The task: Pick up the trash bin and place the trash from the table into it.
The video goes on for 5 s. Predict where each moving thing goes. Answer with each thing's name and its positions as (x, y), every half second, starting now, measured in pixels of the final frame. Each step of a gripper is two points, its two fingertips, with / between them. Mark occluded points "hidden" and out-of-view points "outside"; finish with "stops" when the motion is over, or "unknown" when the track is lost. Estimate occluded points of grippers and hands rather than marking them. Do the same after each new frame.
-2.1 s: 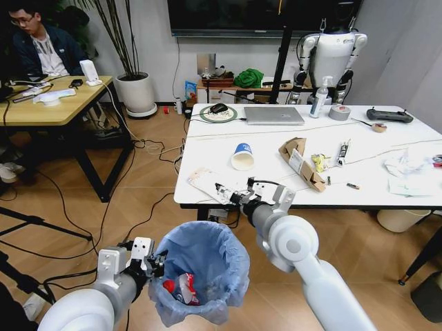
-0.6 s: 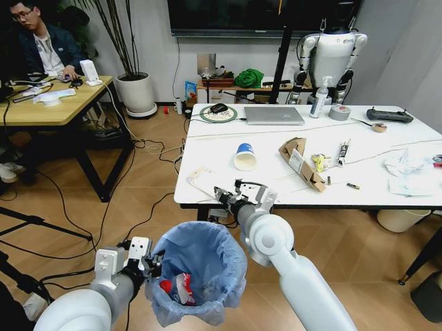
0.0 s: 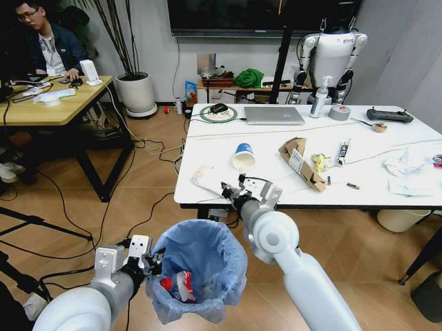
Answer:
flat white plastic package: (216, 182) (225, 168) (225, 199) (216, 210) (203, 225) (202, 267) (203, 281) (203, 283) (204, 281) stops
robot's right gripper: (224, 182)/(224, 182) (236, 177)/(236, 177) (236, 207)/(235, 207) (235, 222)/(235, 222) (219, 235)/(219, 235) (217, 241)/(211, 247) (243, 172)/(222, 177) (270, 154)/(248, 154) (271, 159)/(250, 158) (261, 160)/(244, 158) (251, 158)/(246, 158)

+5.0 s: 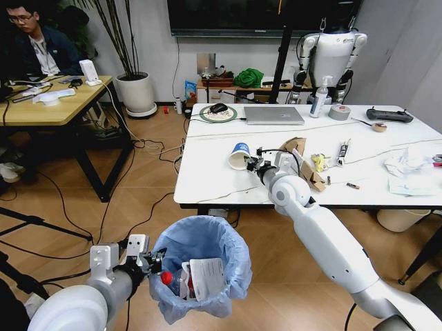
flat white plastic package: (206, 279) (206, 278) (205, 277) (203, 279) (197, 283) (198, 283) (200, 282) stops
blue paper cup: (240, 157) (236, 147) (198, 198) (193, 244) (196, 254) (198, 254) (200, 253) stops
black and copper battery: (353, 186) (353, 186) (353, 186) (353, 186) (353, 186) (353, 186) (340, 187) (314, 188) (289, 188) (285, 188) (284, 188)
small dark battery: (329, 181) hidden (329, 181) (329, 181) (329, 181) (329, 181) (316, 181) (290, 182) (266, 182) (263, 181) (262, 181)
crushed brown cardboard box: (301, 163) (301, 163) (301, 163) (301, 163) (301, 163) (301, 163) (289, 164) (265, 164) (242, 165) (239, 164) (238, 164)
crumpled yellow wrapper: (320, 163) (320, 163) (320, 163) (320, 163) (320, 163) (320, 163) (309, 164) (286, 164) (265, 164) (262, 163) (261, 163)
robot's right gripper: (251, 158)/(246, 158) (250, 146)/(250, 146) (212, 189)/(212, 189) (210, 228)/(206, 232) (244, 177)/(224, 187) (316, 177)/(284, 180) (326, 181)/(293, 181) (326, 184)/(294, 182) (319, 186)/(289, 184) (300, 176)/(276, 176) (298, 186)/(276, 188)

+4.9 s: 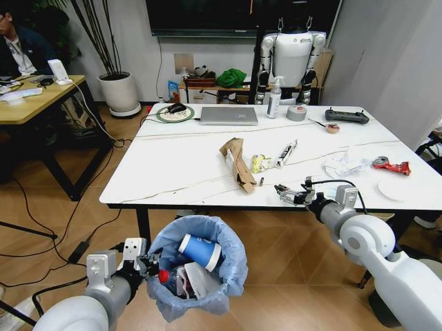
black and copper battery: (284, 188) (284, 188) (284, 188) (284, 187) (278, 189) (250, 202) (223, 216) hidden hidden hidden hidden
robot's right gripper: (300, 185)/(278, 187) (293, 186)/(275, 187) (292, 187)/(278, 188) (289, 188)/(282, 189) (285, 189)/(285, 189) (264, 177)/(263, 177) (224, 220)/(224, 220) (218, 230)/(215, 233) (259, 174)/(241, 179) (288, 175)/(264, 174) (277, 175)/(257, 175)

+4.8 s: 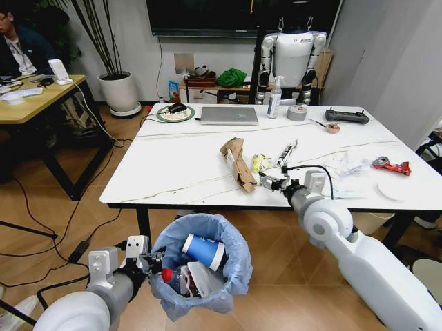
small dark battery: (262, 181) (262, 181) (262, 181) (263, 181) (264, 177) (214, 185) hidden hidden hidden hidden hidden
robot's right gripper: (284, 174)/(262, 174) (275, 177)/(257, 176) (272, 182)/(257, 182) (267, 186)/(264, 186) (266, 181)/(266, 181) (224, 180)/(224, 180) (195, 223)/(194, 223) (199, 232)/(193, 238) (229, 187)/(209, 194) (249, 165)/(223, 165) (241, 170)/(220, 170)

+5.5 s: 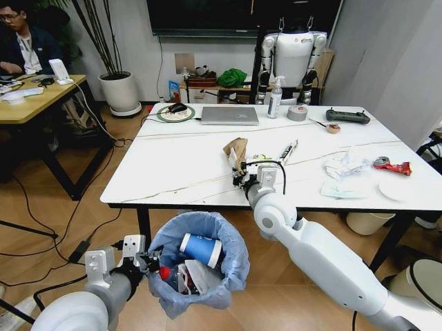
crushed brown cardboard box: (238, 165) (223, 148) (193, 177) (181, 215) (192, 232) (207, 247) (205, 249) (205, 248) (203, 249) (202, 254) (203, 255)
robot's right gripper: (242, 170)/(233, 170) (240, 151)/(240, 151) (204, 177)/(203, 177) (204, 228)/(204, 229) (221, 236)/(220, 236) (226, 233)/(224, 250) (232, 200)/(220, 232) (228, 216)/(218, 256) (228, 209)/(214, 242) (226, 226)/(216, 264) (230, 192)/(210, 221)

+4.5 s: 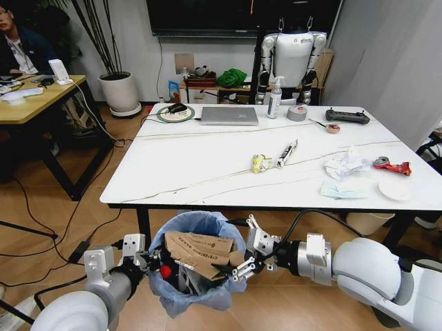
crumpled yellow wrapper: (261, 163) (261, 163) (261, 163) (261, 163) (261, 163) (249, 169) (220, 184) (191, 198) (183, 211) (191, 222) (199, 232)
robot's right gripper: (226, 226)/(216, 264) (230, 192)/(210, 221) (268, 158)/(242, 161) (279, 157)/(255, 155) (269, 160)/(250, 158) (264, 164)/(258, 164) (259, 151)/(259, 151) (200, 177)/(200, 177) (200, 229)/(200, 229) (207, 229)/(201, 247) (273, 162)/(244, 175)

